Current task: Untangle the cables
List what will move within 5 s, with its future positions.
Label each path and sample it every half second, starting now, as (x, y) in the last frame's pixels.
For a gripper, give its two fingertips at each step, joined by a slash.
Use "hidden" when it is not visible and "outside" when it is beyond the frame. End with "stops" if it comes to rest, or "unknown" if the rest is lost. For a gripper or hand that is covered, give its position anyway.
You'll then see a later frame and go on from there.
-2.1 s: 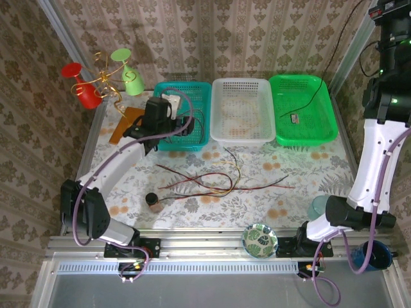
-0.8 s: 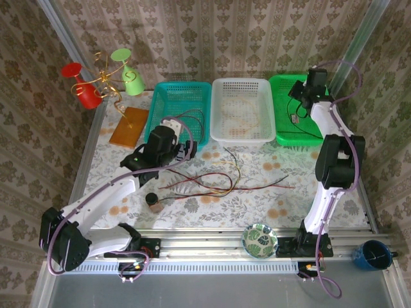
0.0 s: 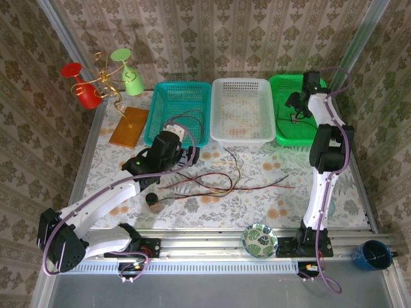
robot's left gripper: (175, 144)/(195, 148) (174, 144)/(194, 148) (177, 147)/(197, 151) (182, 149)/(201, 153) (183, 148)/(203, 152) (183, 148)/(203, 152) (183, 148)/(203, 152) stops
robot's right gripper: (291, 104)/(304, 111) (304, 90)/(320, 100) (283, 100)/(293, 109) (274, 97)/(284, 104) (273, 101)/(283, 108) (275, 101)/(284, 109) (276, 101)/(285, 110) (278, 103)/(287, 112) (276, 110)/(285, 119) (278, 105)/(286, 114) (278, 110)/(287, 119)

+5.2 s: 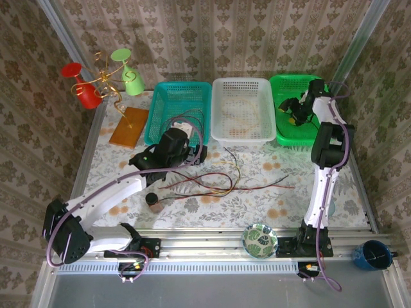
robot's left gripper: (183, 144)/(202, 148) (183, 144)/(202, 148) (183, 144)/(203, 149) (183, 144)/(203, 149) (185, 147)/(204, 152) (184, 153)/(203, 157) (183, 157)/(202, 161) (181, 158)/(200, 160) (170, 163)/(187, 162) (167, 166)/(184, 165) (167, 166)/(184, 165)
robot's right gripper: (280, 110)/(288, 120) (278, 106)/(287, 116) (275, 108)/(284, 117) (281, 101)/(290, 112) (281, 105)/(293, 114) (262, 136)/(275, 137) (241, 171)/(250, 172) (228, 179)/(236, 178) (220, 193)/(225, 185) (216, 196)/(220, 190) (220, 191)/(220, 191)

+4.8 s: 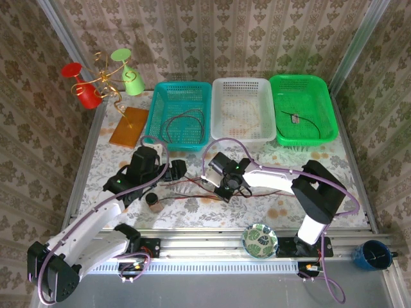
black cable: (211, 185) (208, 182) (211, 175) (215, 167) (219, 160) (224, 154) (227, 149) (228, 143) (224, 139) (215, 135) (198, 132)
yellow cable: (226, 180) (228, 170) (233, 158) (238, 145) (245, 134) (253, 128) (256, 123) (256, 117) (255, 114) (236, 114) (255, 113)
robot's left gripper: (167, 166)/(183, 165) (169, 165)/(186, 164) (174, 163)/(192, 166) (175, 141)/(193, 153) (186, 143)/(201, 157) (189, 141)/(204, 156) (214, 138)/(224, 154) (233, 143)/(237, 150) (227, 136)/(227, 137) (231, 137)/(231, 137) (198, 129)/(198, 129)
robot's right gripper: (219, 193)/(219, 193) (221, 177)/(222, 177) (224, 158)/(224, 157) (229, 142)/(230, 142) (235, 131)/(235, 131) (244, 123)/(245, 123) (252, 118)/(252, 118) (253, 112)/(254, 112) (260, 108)/(260, 108) (254, 117)/(254, 117) (279, 115)/(279, 115)

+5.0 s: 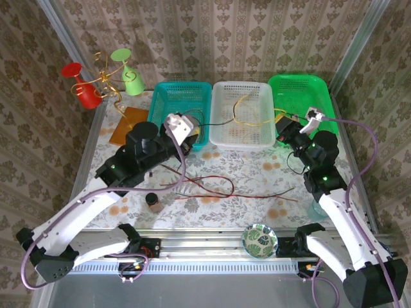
black cable: (198, 132) (197, 128) (196, 125) (194, 129) (192, 132) (209, 138) (224, 137) (238, 126) (299, 100) (297, 100) (297, 108)
yellow cable: (255, 113) (261, 111) (266, 109) (257, 115) (247, 120) (244, 123) stops
robot's left gripper: (197, 129)/(197, 129) (169, 121)/(169, 122) (184, 125)/(184, 126) (188, 123)/(188, 123) (190, 122)/(191, 122) (212, 128)/(212, 128) (224, 132)/(224, 132) (213, 124)/(226, 138) (206, 125)/(220, 139) (204, 128)/(218, 141) (202, 131)/(216, 143)
robot's right gripper: (279, 115)/(280, 115) (292, 117)/(293, 117) (284, 116)/(284, 116) (260, 115)/(261, 115) (252, 113)/(265, 118) (241, 122)/(254, 111) (233, 122)/(236, 118) (258, 108)/(258, 108) (318, 86)/(319, 86) (316, 88)/(316, 88) (308, 111)/(308, 111)

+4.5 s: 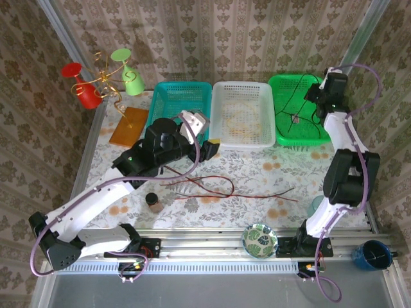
black cable: (297, 100) (297, 108) (297, 117) stops
robot's left gripper: (204, 128)/(218, 141) (202, 131)/(216, 143) (201, 132)/(216, 144) (197, 145)/(212, 155) (192, 155)/(207, 163) (193, 154)/(209, 162) (194, 154)/(209, 162) (191, 153)/(207, 161) (179, 149)/(195, 155) stops
robot's right gripper: (316, 87)/(316, 88) (308, 110)/(308, 111) (305, 114)/(319, 117) (306, 117)/(321, 123) (299, 152)/(313, 162) (290, 178)/(299, 187) (285, 181)/(291, 188) (285, 184)/(293, 193) (285, 187)/(292, 195) (286, 188)/(289, 191) (288, 180)/(288, 181)

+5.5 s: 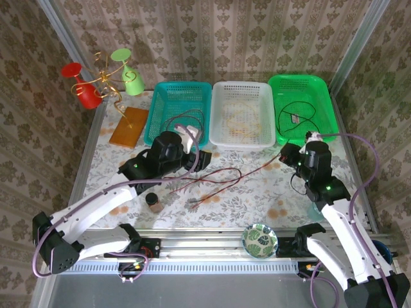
red cable: (235, 176) (230, 163) (229, 150) (227, 148) (227, 147) (226, 146) (226, 145) (228, 144) (235, 137) (235, 123) (233, 117)
black cable: (236, 175) (231, 162) (229, 150) (227, 147) (227, 147) (227, 147) (228, 146) (236, 145) (254, 136) (274, 122) (281, 117)
red and black cable pair: (209, 184) (201, 178) (204, 176) (204, 175) (204, 175) (204, 175) (203, 175) (203, 175) (210, 175) stops
robot's left gripper: (193, 145)/(209, 153) (211, 135)/(226, 143) (224, 121)/(234, 125) (231, 114)/(236, 119) (237, 113)/(239, 116) (238, 113)/(240, 114) (236, 110)/(237, 110) (234, 112)/(234, 112) (220, 109)/(220, 109) (210, 107)/(210, 107) (188, 105)/(188, 105)
robot's right gripper: (285, 145)/(285, 146) (264, 120)/(264, 120) (251, 102)/(251, 102) (246, 99)/(246, 99) (243, 102)/(243, 102) (243, 102)/(243, 102) (243, 102)/(243, 101) (272, 99)/(272, 99) (302, 96)/(302, 96) (324, 98)/(324, 98) (333, 101)/(333, 101)

